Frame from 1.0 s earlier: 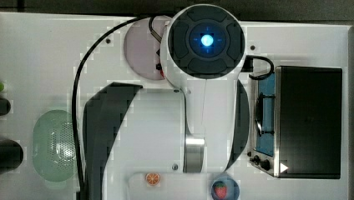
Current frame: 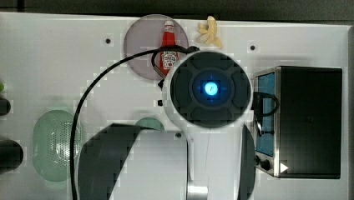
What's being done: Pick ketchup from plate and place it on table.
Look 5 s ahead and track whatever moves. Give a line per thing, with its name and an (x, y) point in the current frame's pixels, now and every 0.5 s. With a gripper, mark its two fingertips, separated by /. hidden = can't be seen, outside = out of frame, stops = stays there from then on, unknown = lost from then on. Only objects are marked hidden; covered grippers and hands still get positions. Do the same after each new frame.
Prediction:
red ketchup bottle: (169, 51) hidden hidden hidden (169, 51) (168, 48) (167, 46) (167, 43) hidden hidden (194, 76)
gripper: (201, 120)/(173, 93) (190, 100)/(165, 81) (187, 87)/(162, 75) (187, 70)/(161, 64) (185, 67)/(161, 63) (184, 62)/(162, 58) (178, 61)/(159, 59) (177, 58)/(162, 56) (181, 60)/(164, 57) (202, 63)/(181, 58) (204, 95)/(185, 89)

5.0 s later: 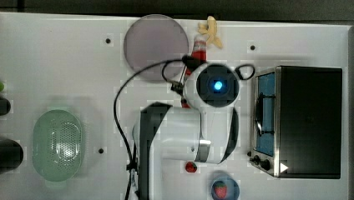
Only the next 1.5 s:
red ketchup bottle: (194, 76) (188, 109) (188, 105) (188, 105)
gripper: (204, 99)/(185, 92) (196, 127)/(181, 122) (198, 121)/(180, 115) (201, 99)/(177, 90)

